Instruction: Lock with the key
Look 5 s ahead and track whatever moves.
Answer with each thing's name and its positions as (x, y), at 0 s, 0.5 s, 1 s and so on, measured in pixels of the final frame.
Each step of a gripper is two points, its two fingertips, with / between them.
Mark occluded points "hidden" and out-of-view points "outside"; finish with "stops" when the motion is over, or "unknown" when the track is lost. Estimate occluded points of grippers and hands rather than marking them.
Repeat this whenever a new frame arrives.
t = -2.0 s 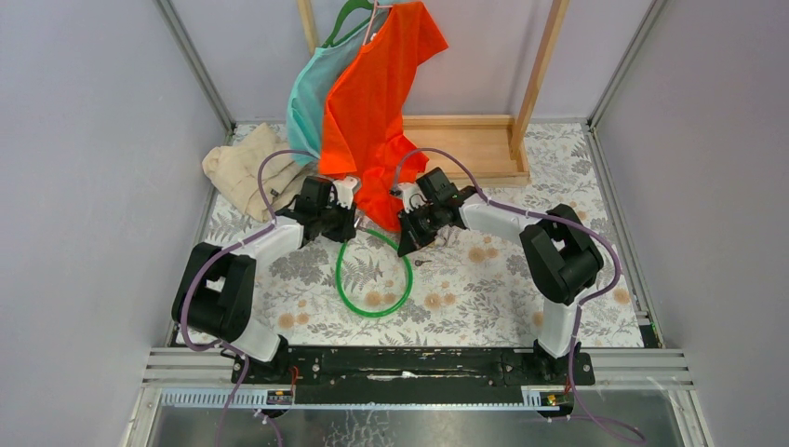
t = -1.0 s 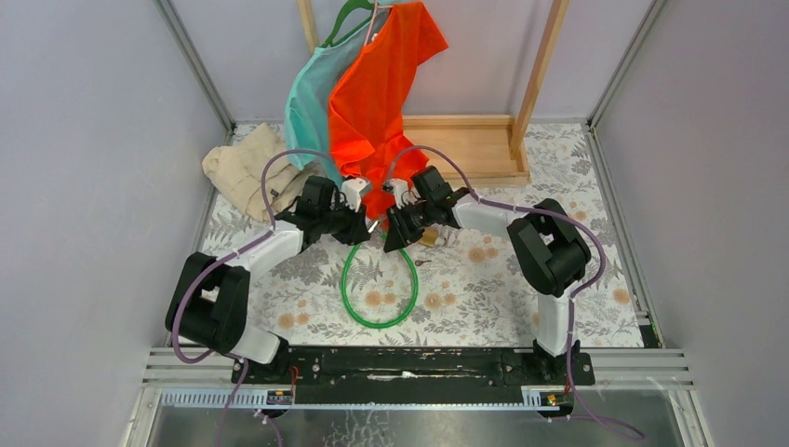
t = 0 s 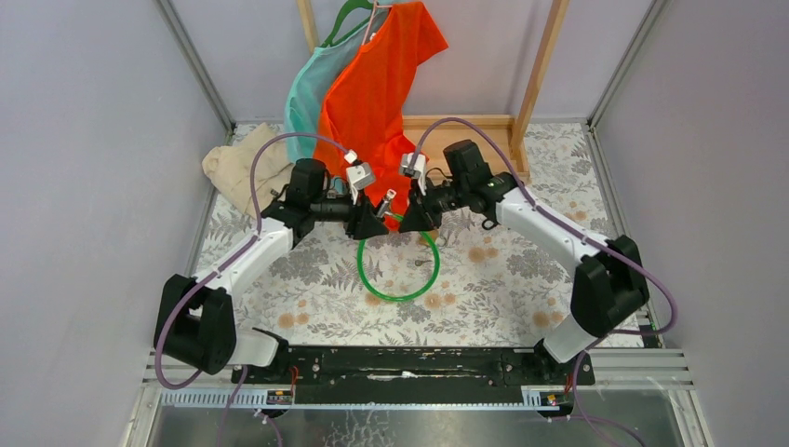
green cable lock: (398, 256) (403, 261) (408, 260) (419, 259) (423, 261) stops
small silver keys: (390, 196) (394, 202) (400, 206) (416, 214) (426, 221) stops
robot's left gripper: (385, 219)/(389, 229) (388, 217)/(392, 233) (394, 223)/(395, 228) (409, 230)/(410, 237) (415, 235)/(416, 242) stops
robot's right gripper: (399, 228)/(400, 226) (404, 236)/(404, 233) (406, 234)/(406, 231) (423, 240)/(423, 236) (427, 246)/(427, 240) (429, 251)/(432, 228) (437, 241)/(441, 214) (429, 220)/(432, 209) (426, 222)/(427, 219) stops

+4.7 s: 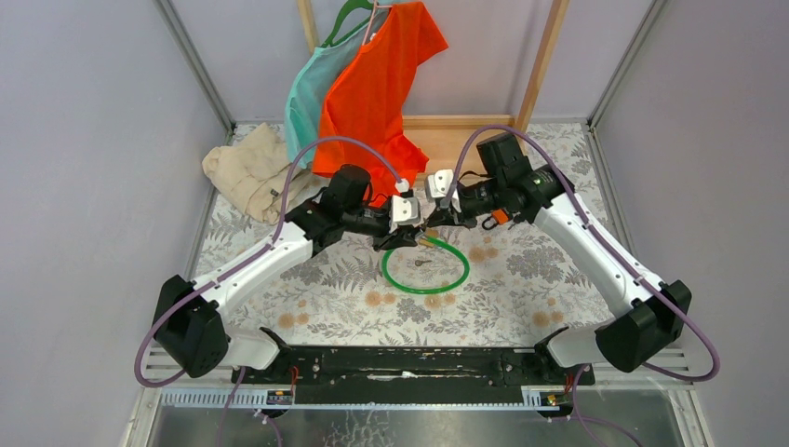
green cable lock: (425, 263) (426, 264) (427, 264) (427, 264) (426, 265) (412, 252) (394, 244) (370, 254) (345, 251) (345, 239) (346, 244)
small silver keys: (427, 225) (427, 226) (428, 226) (429, 225) (438, 217) (445, 210) (446, 211) (440, 215) (428, 227) (421, 236) (416, 243)
robot's left gripper: (418, 236)/(418, 244) (420, 237)/(420, 245) (420, 236)/(420, 244) (421, 233)/(420, 242) (415, 237)/(415, 246) (411, 231)/(411, 239) (391, 205)/(393, 212) (362, 217)/(365, 222) (320, 216)/(325, 217) (316, 205)/(320, 203) (311, 220)/(319, 216)
robot's right gripper: (428, 222)/(428, 222) (430, 223)/(430, 223) (431, 223)/(431, 223) (433, 221)/(433, 221) (444, 209)/(444, 209) (448, 207)/(448, 207) (452, 203)/(452, 203) (445, 211)/(445, 211) (433, 221)/(433, 221) (424, 234)/(424, 234) (419, 238)/(419, 238)

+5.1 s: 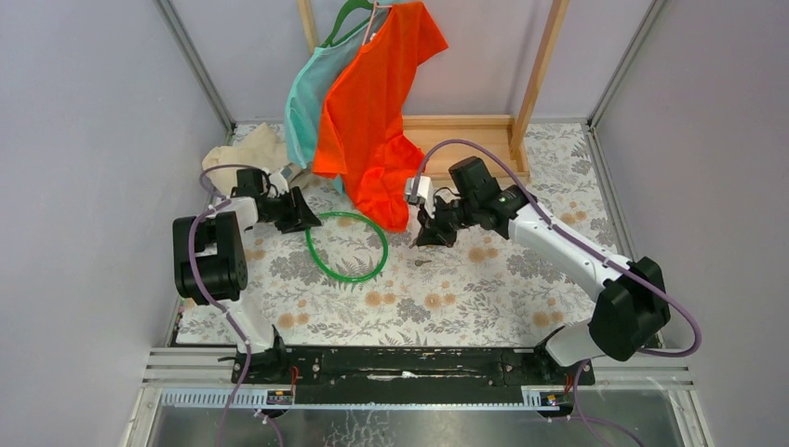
small silver keys: (414, 245) (396, 265) (370, 292) (354, 304) stops
robot's left gripper: (309, 225)/(319, 220) (285, 213)/(309, 209) (247, 181)/(282, 181) (249, 181)/(284, 180) (274, 185)/(305, 192) (307, 203)/(333, 220) (323, 216)/(345, 237) (326, 217)/(349, 240) stops
robot's right gripper: (417, 241)/(417, 241) (398, 262)/(398, 262) (362, 292)/(363, 289) (356, 300)/(359, 281) (402, 254)/(413, 225) (455, 225)/(477, 201) (489, 214)/(516, 197) (493, 214)/(516, 201) (494, 216)/(511, 206) stops

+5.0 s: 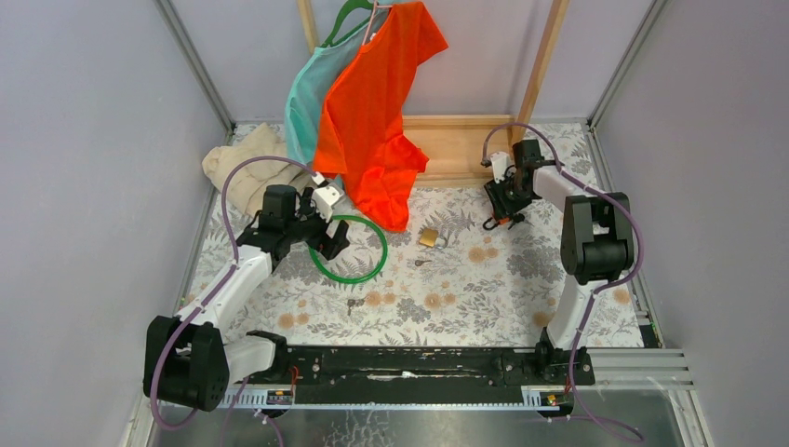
orange padlock with black shackle: (497, 221) (485, 240) (455, 278) (440, 292) (440, 295) (435, 296) stops
robot's left gripper: (328, 219)/(350, 242) (330, 218)/(352, 241) (334, 202)/(356, 225) (338, 205)/(360, 228) stops
robot's right gripper: (496, 218)/(508, 211) (491, 239)/(501, 231) (452, 276)/(462, 267) (436, 290)/(449, 274) (437, 297)/(450, 278) (446, 307)/(453, 287) (448, 310)/(452, 285) (449, 306)/(446, 274) (448, 302)/(442, 277) (449, 298)/(445, 280) (450, 296)/(446, 278)

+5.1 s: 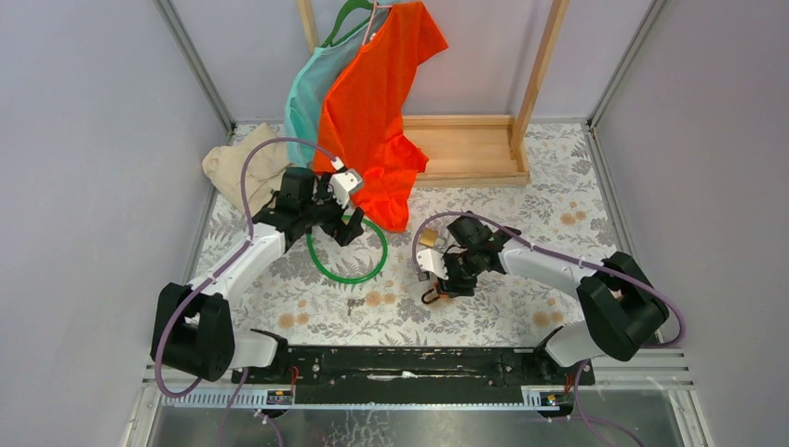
orange padlock with black shackle: (434, 294) (421, 258) (422, 241) (424, 238) (426, 237) (427, 235) (427, 233) (427, 236) (427, 239) stops
robot's left gripper: (343, 207)/(364, 230) (373, 214)/(387, 238) (404, 224)/(413, 235) (414, 235)/(420, 242) (419, 237)/(421, 239) stops
robot's right gripper: (449, 295)/(446, 277) (435, 265)/(436, 245) (434, 249)/(438, 229) (439, 244)/(444, 225) (439, 247)/(445, 228) (439, 246)/(445, 226) (439, 244)/(445, 224) (437, 247)/(444, 223) (436, 255)/(442, 227) (436, 250)/(439, 236) (438, 255)/(439, 244)

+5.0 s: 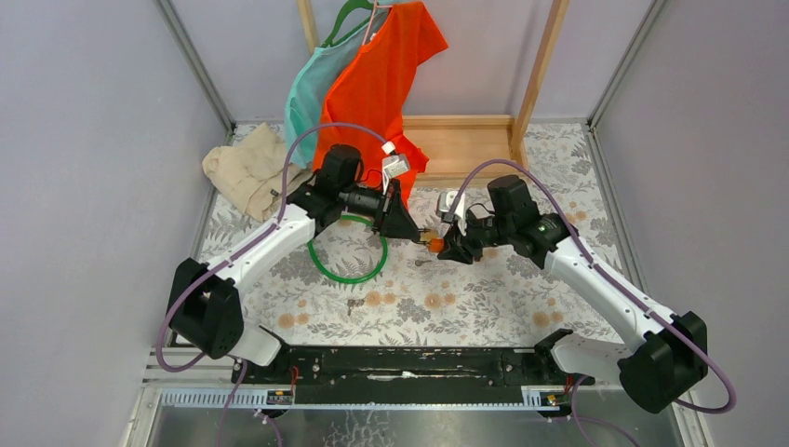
robot's left gripper: (420, 230)/(421, 234) (413, 212)/(417, 236) (422, 234)/(423, 256) (425, 243)/(426, 249) (425, 241)/(425, 248) (425, 244)/(425, 245) stops

